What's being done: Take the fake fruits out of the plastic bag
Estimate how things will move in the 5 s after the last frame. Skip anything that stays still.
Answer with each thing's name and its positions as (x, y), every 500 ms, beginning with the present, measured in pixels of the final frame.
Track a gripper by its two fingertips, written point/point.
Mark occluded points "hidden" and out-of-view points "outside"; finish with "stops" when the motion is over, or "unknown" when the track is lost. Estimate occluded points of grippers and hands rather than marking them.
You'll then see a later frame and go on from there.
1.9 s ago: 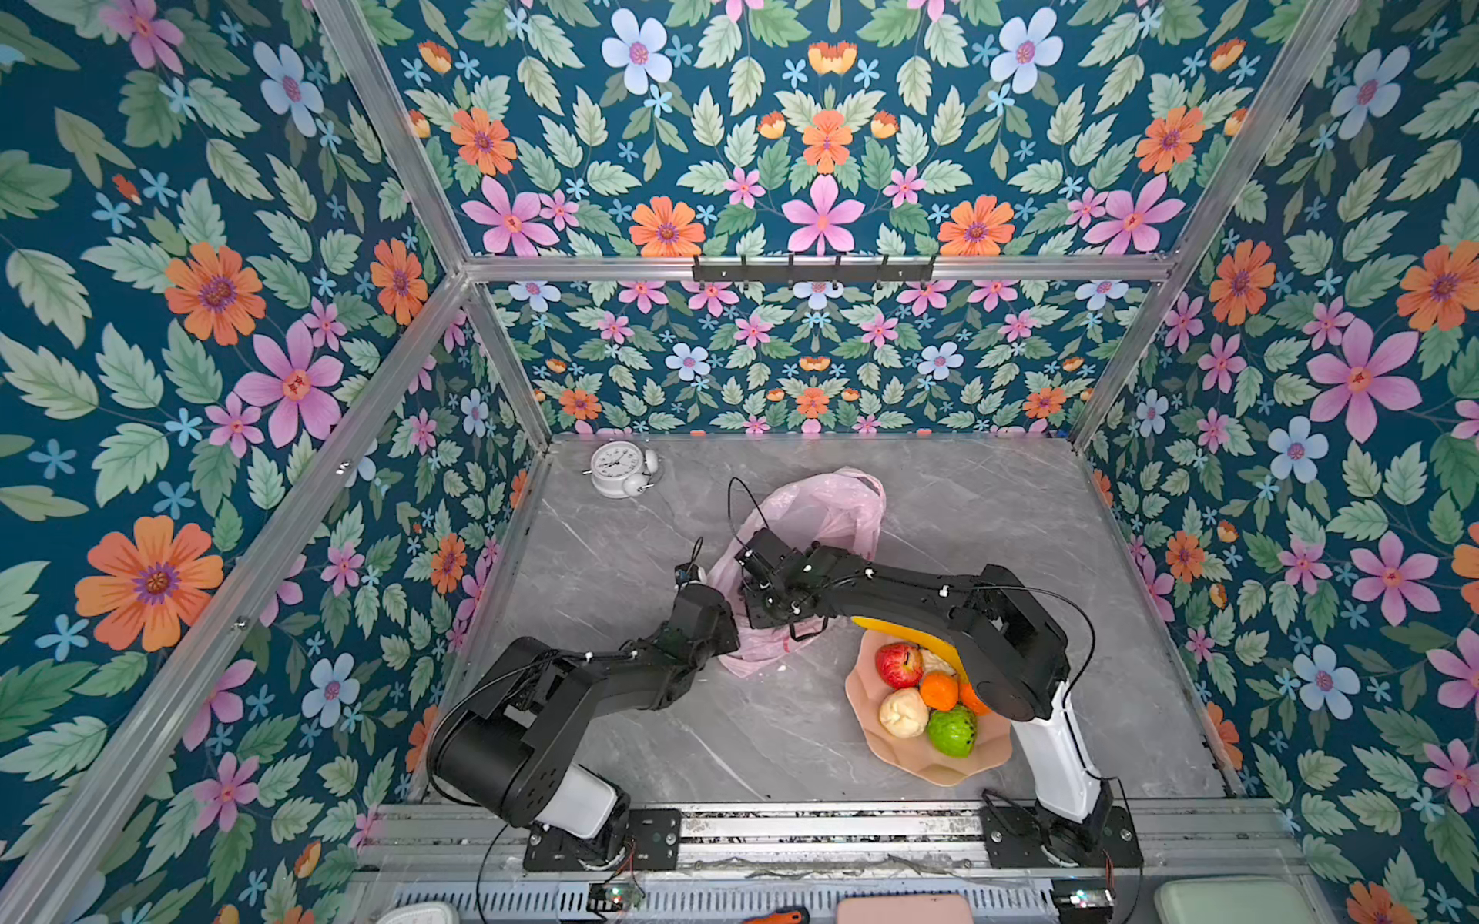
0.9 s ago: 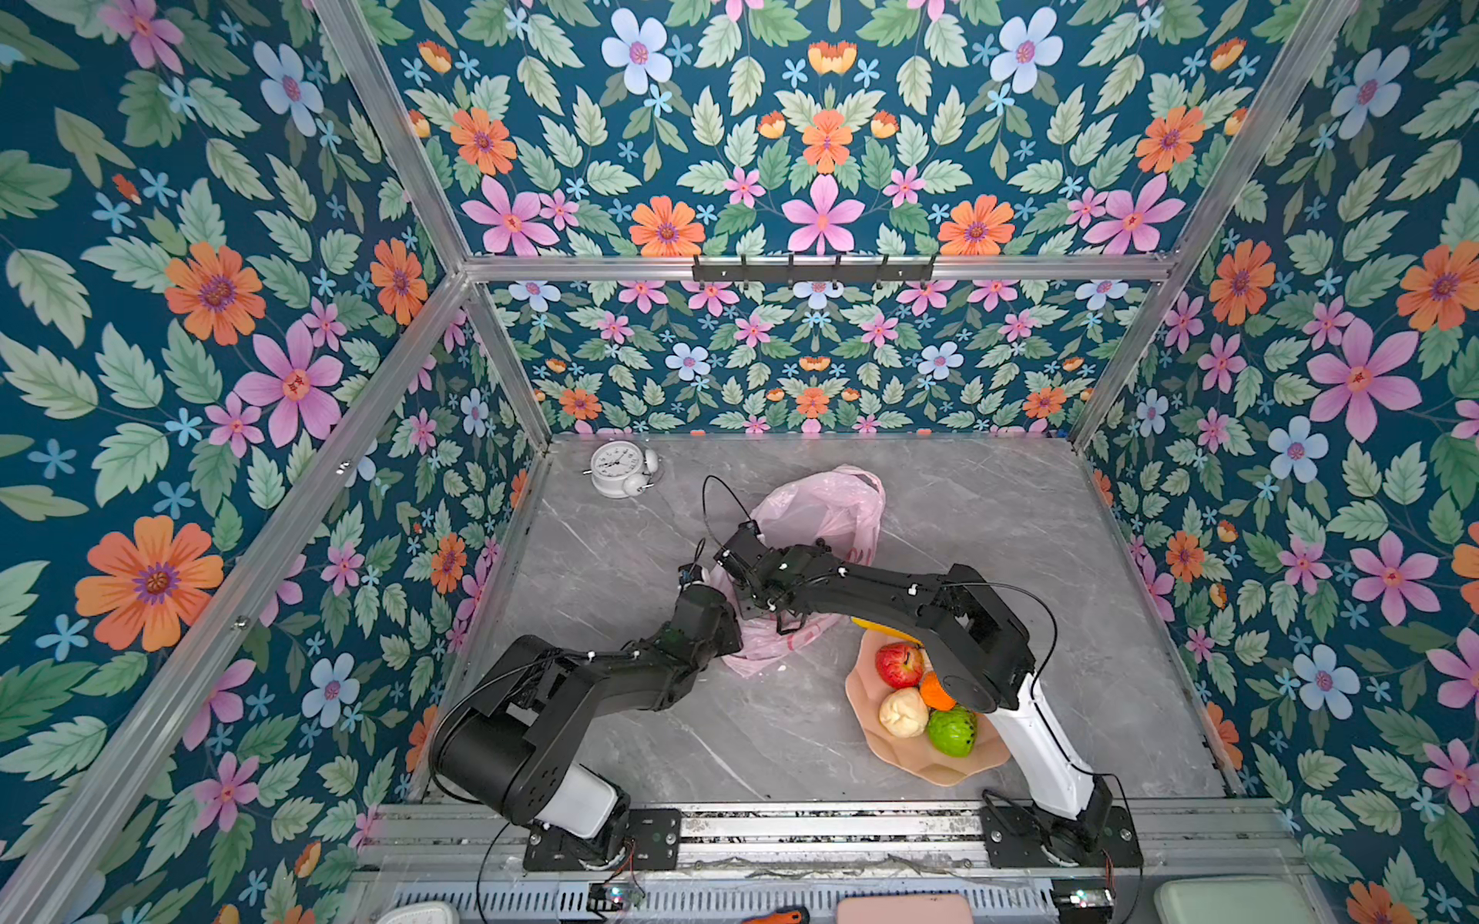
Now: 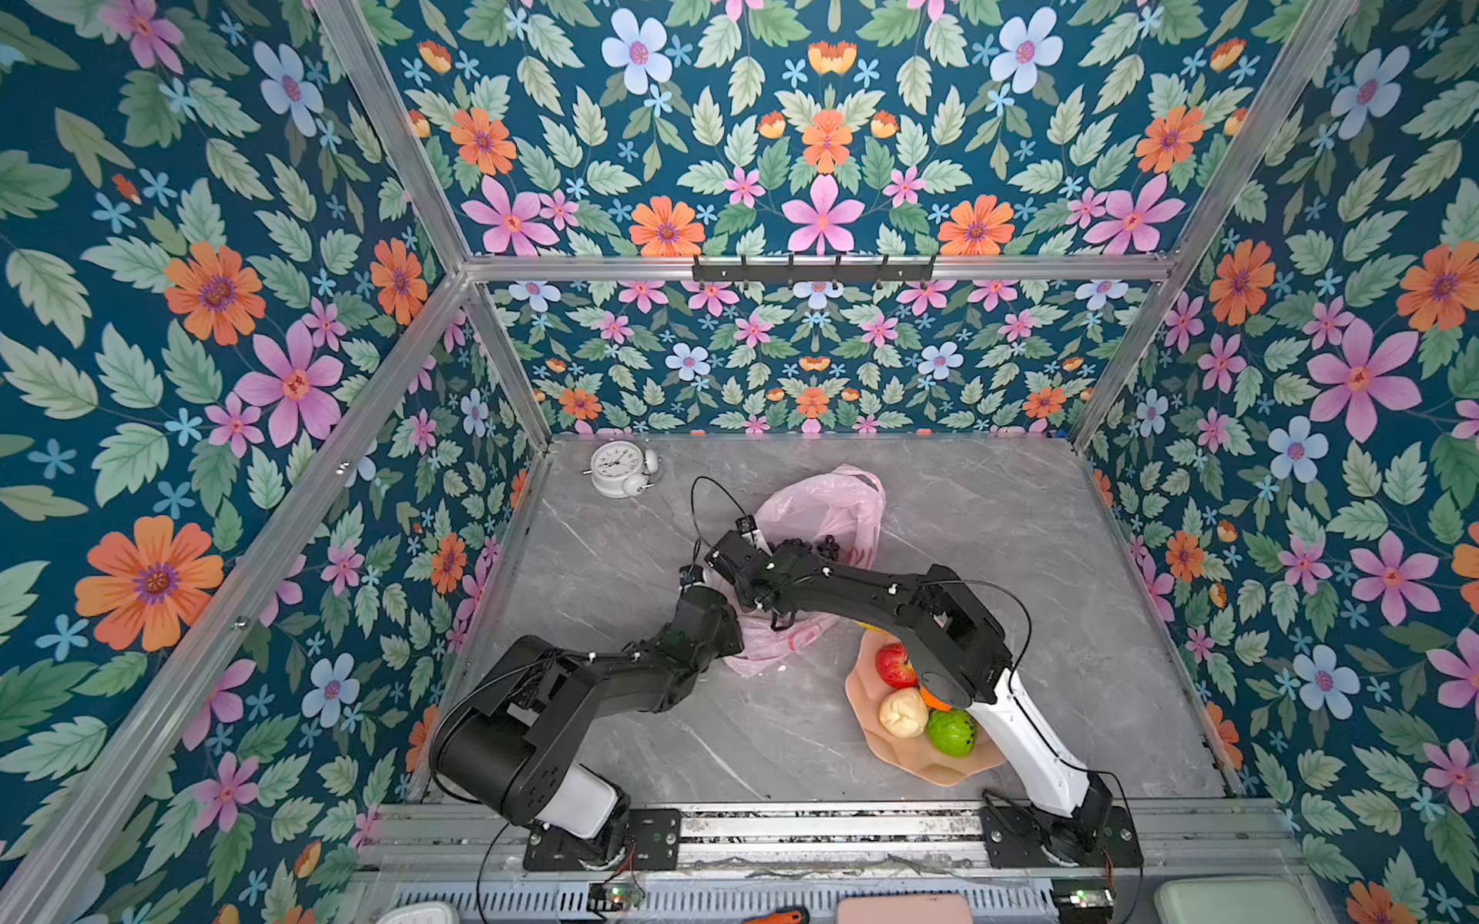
dark grape bunch: hidden hidden hidden (781, 577) (789, 573) (808, 573) (841, 586) (865, 613) (871, 645) (879, 676) (888, 706)
robot's right gripper: (765, 579)/(775, 575) (772, 577)/(773, 577) (772, 584)/(773, 583) (784, 575)/(785, 575) (794, 561)/(796, 561) (813, 550)/(815, 549) (856, 561)/(857, 561) (881, 594)/(883, 593) (883, 629)/(885, 628) (887, 666)/(889, 665) (911, 700)/(912, 699)

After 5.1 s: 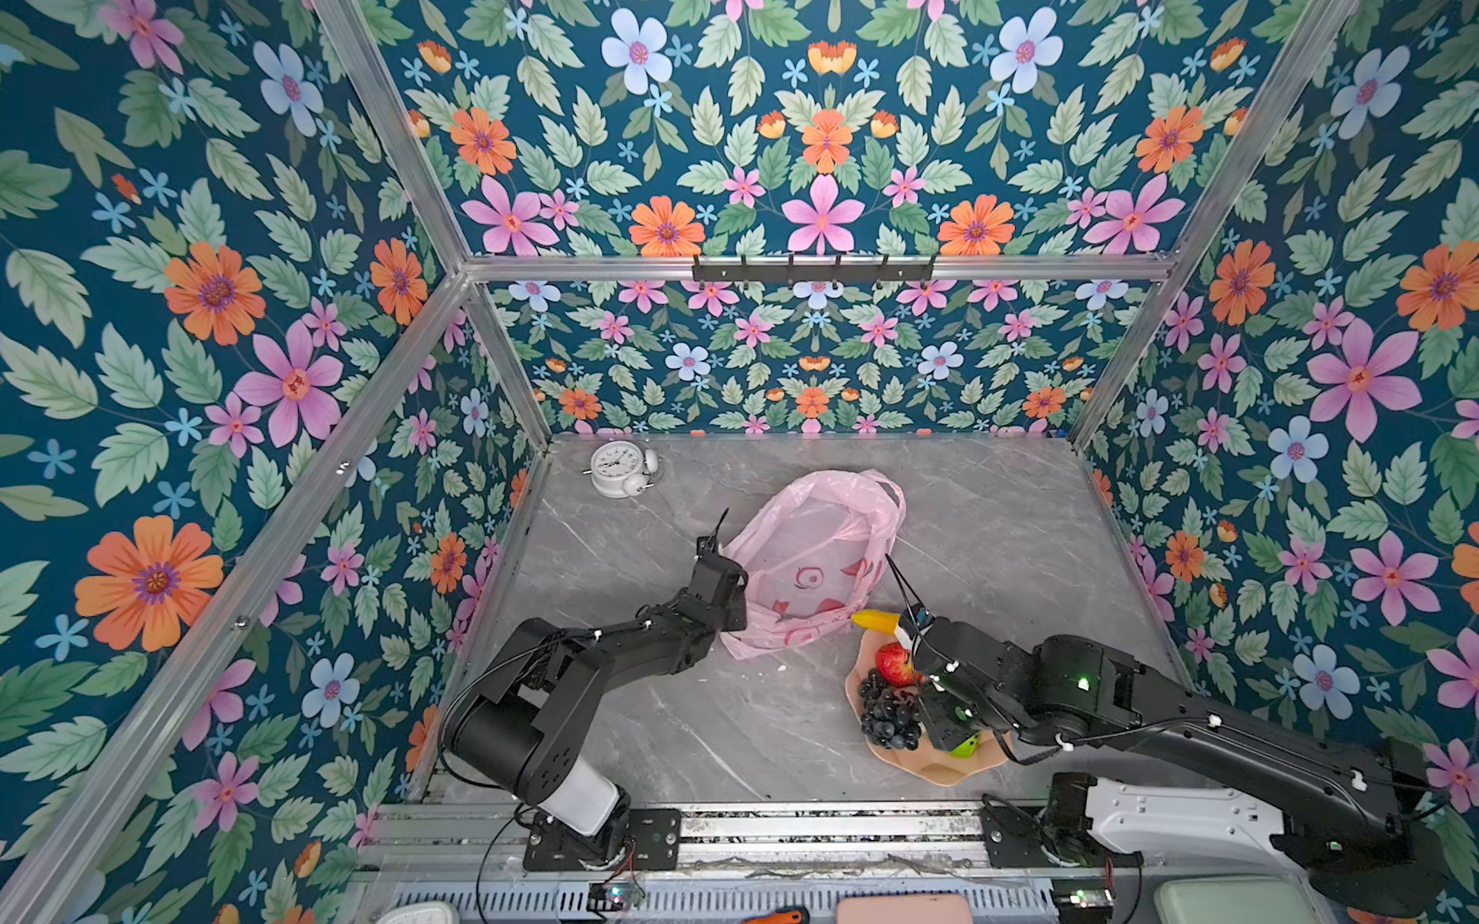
pink plastic bag: (811, 561) (811, 561) (811, 561) (811, 561) (824, 549) (844, 523) (847, 502) (845, 487) stops
robot's left gripper: (724, 598)/(725, 598) (724, 598)/(725, 598) (724, 598)/(727, 598) (725, 599)/(727, 598) (729, 591)/(732, 591) (767, 511)/(769, 511) (759, 468)/(769, 471) (736, 437)/(769, 448) (696, 511)/(742, 509) (671, 570)/(719, 565) (674, 568)/(722, 563)
robot's right gripper: (918, 705)/(920, 704) (946, 731)/(948, 730) (951, 734)/(952, 733) (944, 725)/(963, 719) (961, 690)/(990, 690) (963, 659)/(1009, 668) (965, 652)/(1022, 667) (967, 651)/(1029, 674) (985, 662)/(1043, 699) (984, 679)/(1029, 726) (967, 678)/(1000, 727)

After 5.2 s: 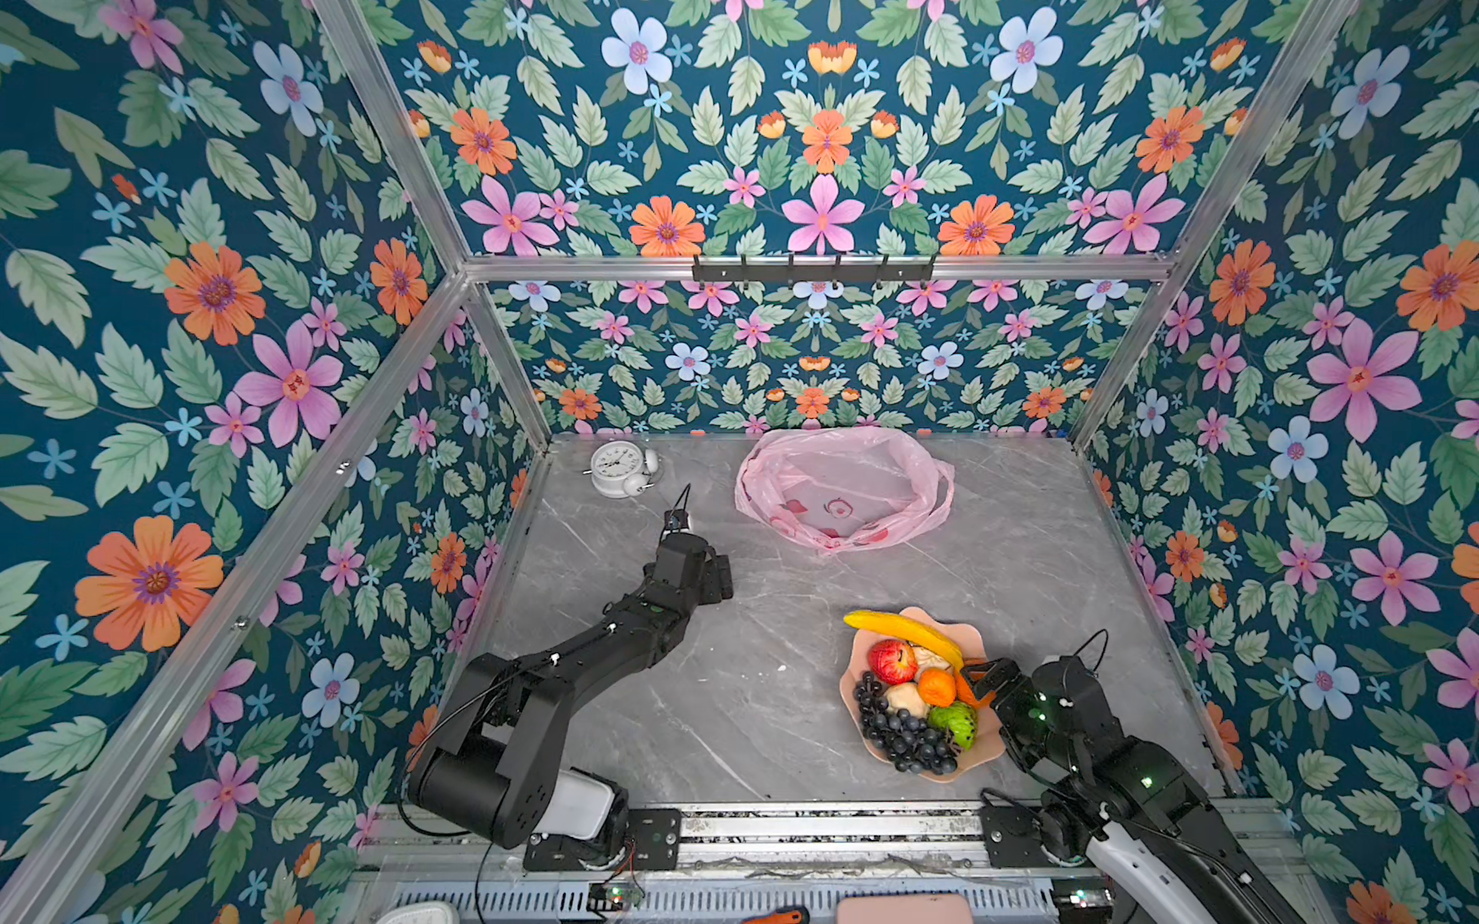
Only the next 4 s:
dark grape bunch: (901, 728) (887, 724) (874, 720) (863, 716) (852, 712) stops
peach scalloped bowl: (922, 693) (901, 685) (882, 678) (869, 673) (856, 667) stops
yellow banana: (906, 633) (878, 628) (852, 623) (838, 622) (825, 620) stops
red apple: (892, 661) (868, 658) (845, 656) (831, 654) (818, 653) stops
small orange: (936, 686) (914, 676) (894, 667) (880, 661) (866, 656) (855, 651) stops
large orange: (973, 684) (947, 667) (924, 652) (908, 645) (893, 638) (880, 633) stops
bumpy green fruit: (950, 725) (932, 711) (915, 699) (903, 692) (890, 685) stops
cream round fruit: (904, 702) (884, 697) (867, 692) (855, 688) (844, 685) stops
robot's left gripper: (674, 568)/(722, 563) (674, 568)/(723, 563) (674, 568)/(723, 563) (673, 568)/(722, 563) (672, 569)/(721, 563) (659, 570)/(710, 563) (596, 562)/(653, 545) (570, 580)/(627, 567) (570, 570)/(627, 558)
robot's right gripper: (961, 672)/(990, 721) (942, 657)/(970, 703) (919, 638)/(947, 682) (891, 625)/(921, 666) (885, 615)/(916, 654) (927, 599)/(971, 634) (990, 566)/(1054, 579) (997, 572)/(1056, 580) (982, 569)/(1037, 573)

